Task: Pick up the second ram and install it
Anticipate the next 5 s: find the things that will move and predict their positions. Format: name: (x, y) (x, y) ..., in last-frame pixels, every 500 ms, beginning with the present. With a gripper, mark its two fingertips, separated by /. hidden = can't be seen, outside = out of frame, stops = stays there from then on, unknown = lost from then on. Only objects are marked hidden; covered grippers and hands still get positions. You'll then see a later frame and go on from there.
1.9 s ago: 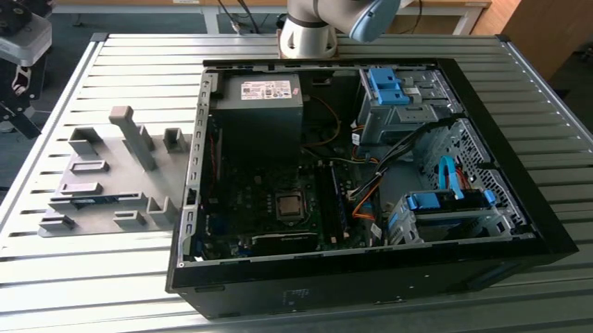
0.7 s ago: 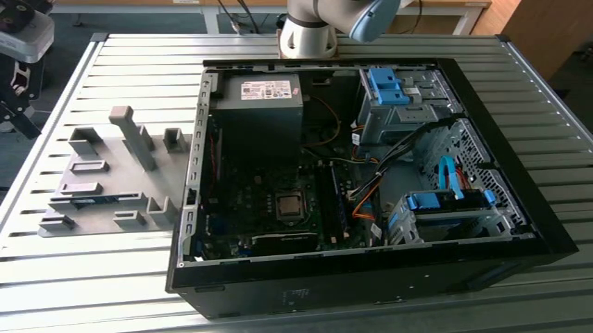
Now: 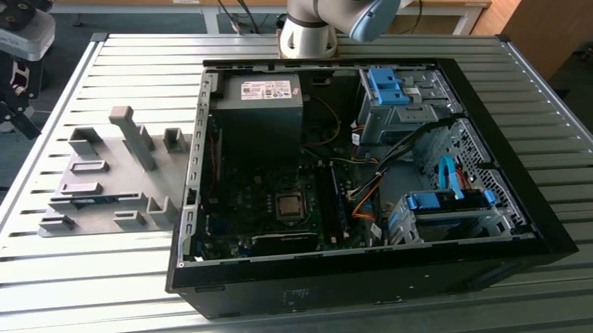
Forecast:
gripper: (32, 145)/(31, 146) (32, 146)/(31, 146) (31, 146)/(31, 146) (31, 146)/(30, 147) (31, 147)/(30, 148) (31, 149)/(31, 149) (31, 149)/(31, 149) (33, 147)/(30, 152) (35, 150)/(31, 156) (40, 152)/(33, 162) (44, 155)/(37, 166)

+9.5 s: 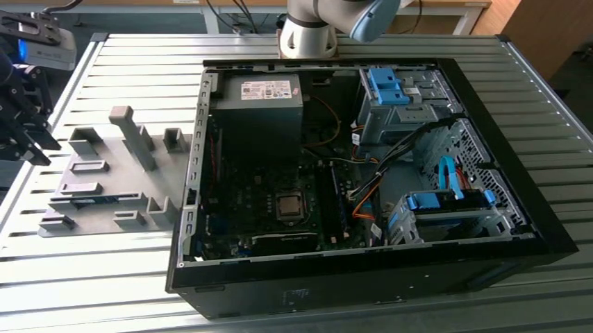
gripper: (53, 159)/(44, 174) (53, 160)/(45, 175) (55, 161)/(46, 176) (56, 162)/(47, 177) (58, 165)/(50, 179) (59, 165)/(50, 180) (60, 166)/(51, 180) (61, 167)/(53, 182) (62, 169)/(54, 183) stops

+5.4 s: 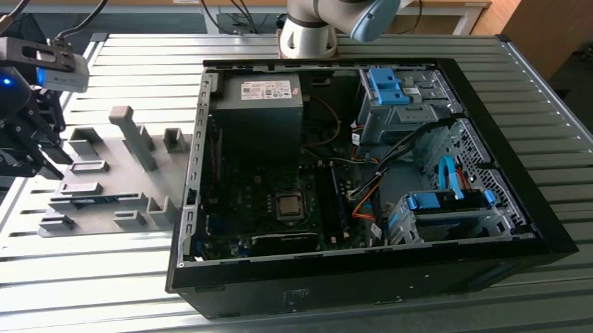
gripper: (65, 173)/(57, 187) (66, 174)/(58, 188) (67, 175)/(59, 189) (67, 176)/(59, 190) (68, 177)/(60, 191) (68, 178)/(61, 192) (69, 178)/(61, 192) (69, 179)/(62, 193) (72, 181)/(64, 195) (74, 184)/(68, 198) (77, 187)/(70, 201)

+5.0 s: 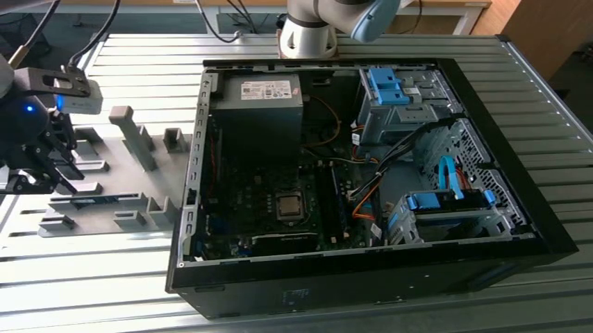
gripper: (77, 187)/(70, 201) (76, 188)/(70, 202) (77, 188)/(70, 202) (80, 186)/(70, 208) (82, 190)/(72, 211) stops

